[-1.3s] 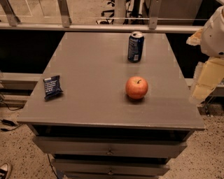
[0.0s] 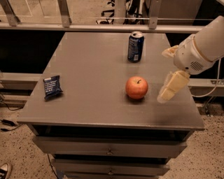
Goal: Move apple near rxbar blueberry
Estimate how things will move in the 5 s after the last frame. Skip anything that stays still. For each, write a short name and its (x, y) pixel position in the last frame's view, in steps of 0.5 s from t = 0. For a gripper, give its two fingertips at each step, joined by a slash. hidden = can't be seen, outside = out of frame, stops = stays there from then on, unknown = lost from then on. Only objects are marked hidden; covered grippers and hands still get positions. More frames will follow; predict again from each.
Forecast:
red apple: (137, 88) (137, 88) (137, 88) (134, 83) (129, 75) (118, 72) (107, 68) (92, 64) (76, 64) (71, 66) (70, 70)
robot gripper with yellow fingers: (161, 100)/(163, 54) (149, 101)/(153, 58) (135, 103)/(141, 65) (126, 92)/(130, 71) (121, 84)/(124, 63) (110, 80)/(113, 60) (99, 76)/(102, 57) (84, 71)/(87, 54) (68, 70)/(71, 53) (63, 73)/(66, 55) (62, 76)/(65, 59)

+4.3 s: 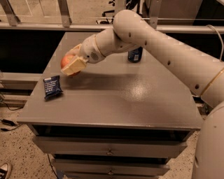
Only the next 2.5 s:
red apple: (71, 65) (70, 68) (70, 71) stops
robot gripper with yellow fingers: (63, 72)/(67, 54) (62, 75)/(66, 58) (62, 78)/(65, 60) (62, 80)/(66, 61) (63, 87)/(70, 58) (72, 87)/(82, 53)

